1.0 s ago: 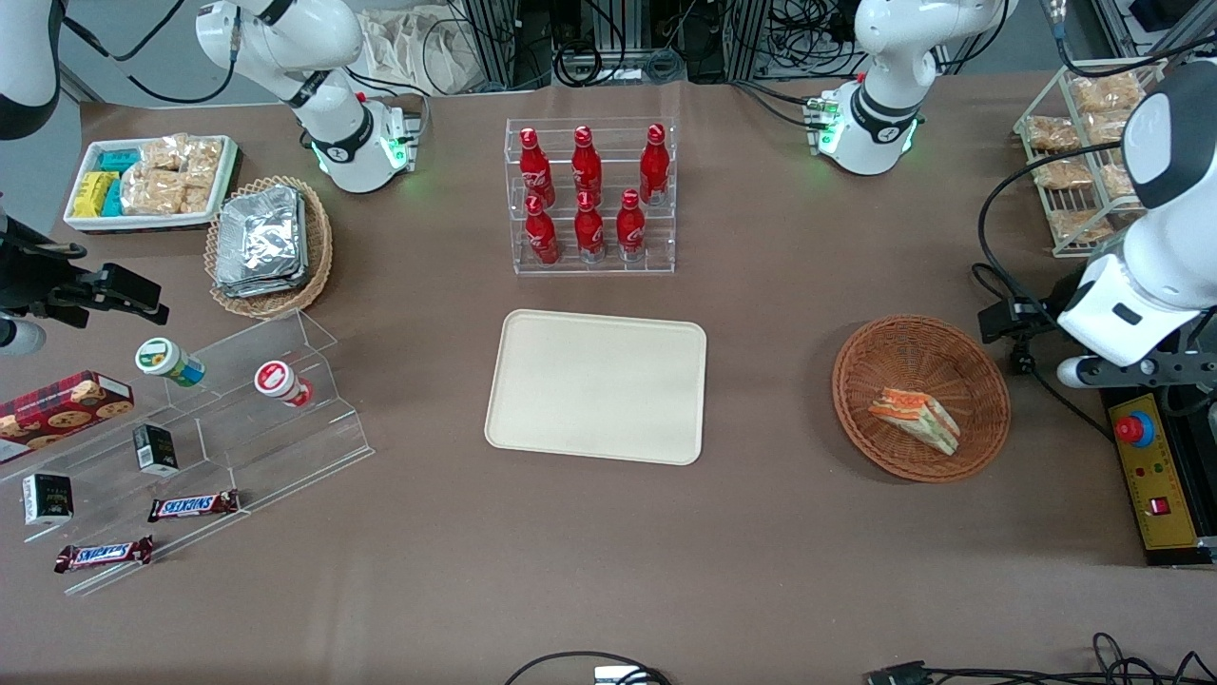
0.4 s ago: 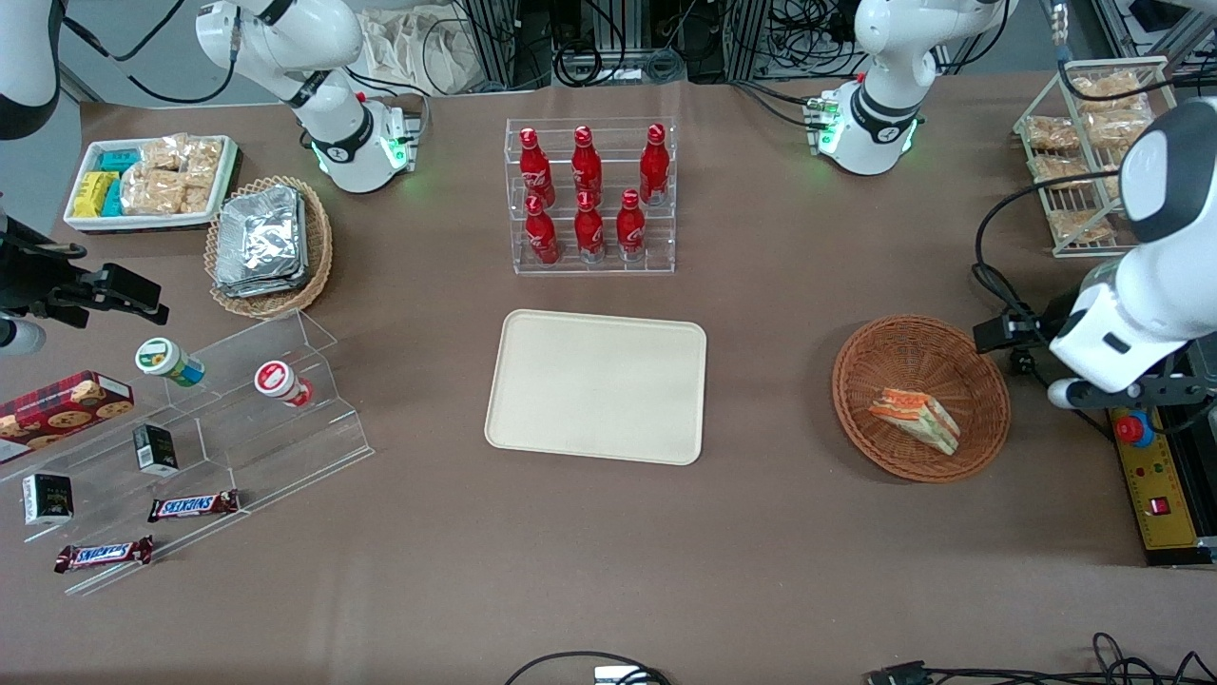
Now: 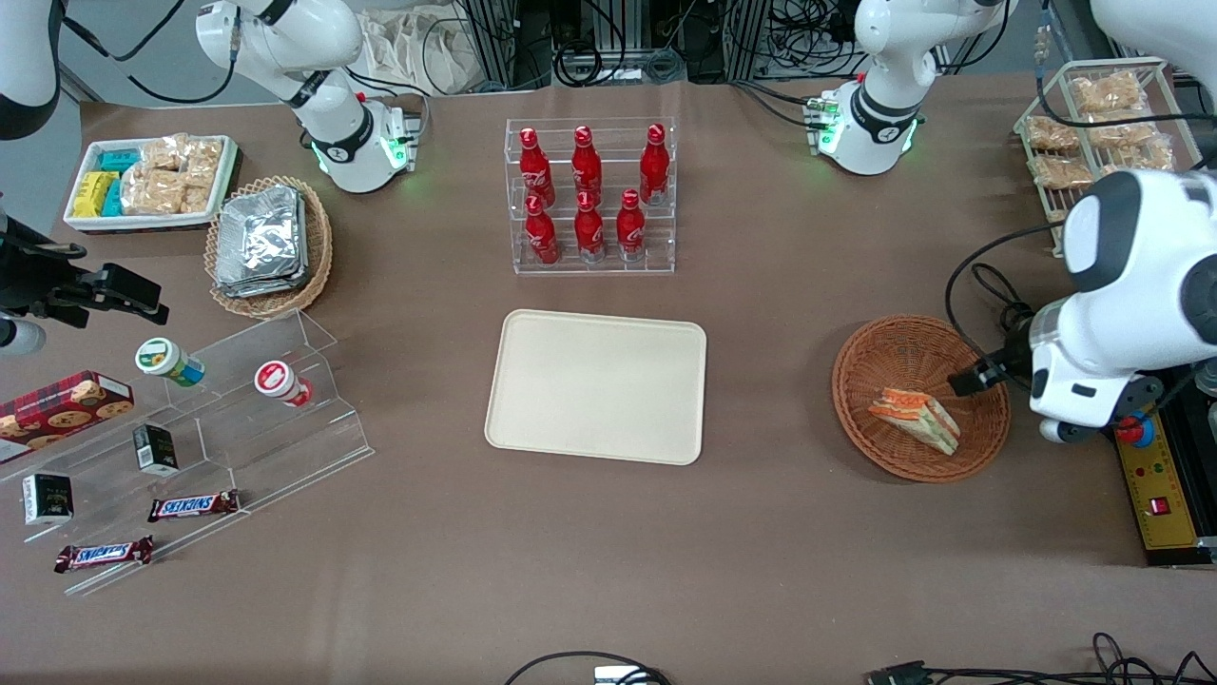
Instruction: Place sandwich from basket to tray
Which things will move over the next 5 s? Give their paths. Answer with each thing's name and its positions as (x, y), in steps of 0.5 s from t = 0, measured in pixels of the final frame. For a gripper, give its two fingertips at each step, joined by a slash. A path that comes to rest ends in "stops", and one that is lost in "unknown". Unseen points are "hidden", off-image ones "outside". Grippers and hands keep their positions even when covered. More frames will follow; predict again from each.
wrapped triangular sandwich: (917, 419) (917, 419) (917, 419) (917, 419) (923, 414) (928, 409) (913, 413) hidden hidden (671, 403) (671, 403)
gripper: (958, 379)/(1014, 351) (954, 417)/(981, 368) (937, 424)/(954, 372) (918, 427)/(933, 377) (917, 415)/(928, 388) (939, 405)/(946, 391) (853, 395)/(864, 388) (697, 374)/(709, 373) (657, 370)/(668, 369) (670, 377)/(680, 378) (665, 382)/(691, 382)

